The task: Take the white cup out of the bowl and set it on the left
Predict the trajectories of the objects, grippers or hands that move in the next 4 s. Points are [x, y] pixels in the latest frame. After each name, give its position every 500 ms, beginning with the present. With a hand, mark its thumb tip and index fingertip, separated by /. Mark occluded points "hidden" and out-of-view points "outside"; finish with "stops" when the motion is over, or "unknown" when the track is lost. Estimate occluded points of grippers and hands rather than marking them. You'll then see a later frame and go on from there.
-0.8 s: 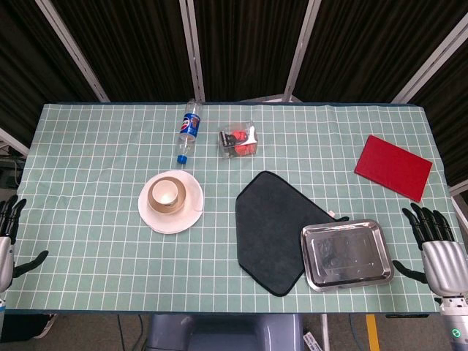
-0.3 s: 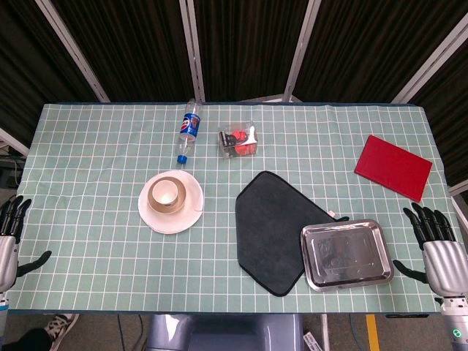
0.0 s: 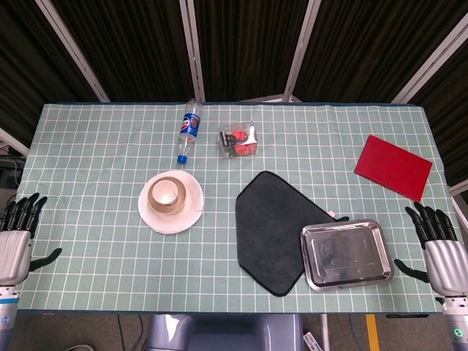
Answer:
white paper cup: [166, 193] [166, 193] [166, 193] [166, 192] [165, 191] [144, 187] [96, 194] stops
left robot hand: [61, 249]/[47, 197] [110, 216]/[110, 196] [143, 202]/[145, 189] [152, 203]/[154, 194] [156, 203]/[159, 197] [137, 200]/[139, 194] [92, 207]/[93, 203] [95, 211]/[96, 190] [85, 222]/[75, 179]
right robot hand: [396, 260]/[406, 207] [397, 260]/[409, 206] [399, 258]/[412, 205] [400, 258]/[414, 204] [401, 258]/[415, 203] [399, 258]/[414, 204] [397, 260]/[409, 206] stops

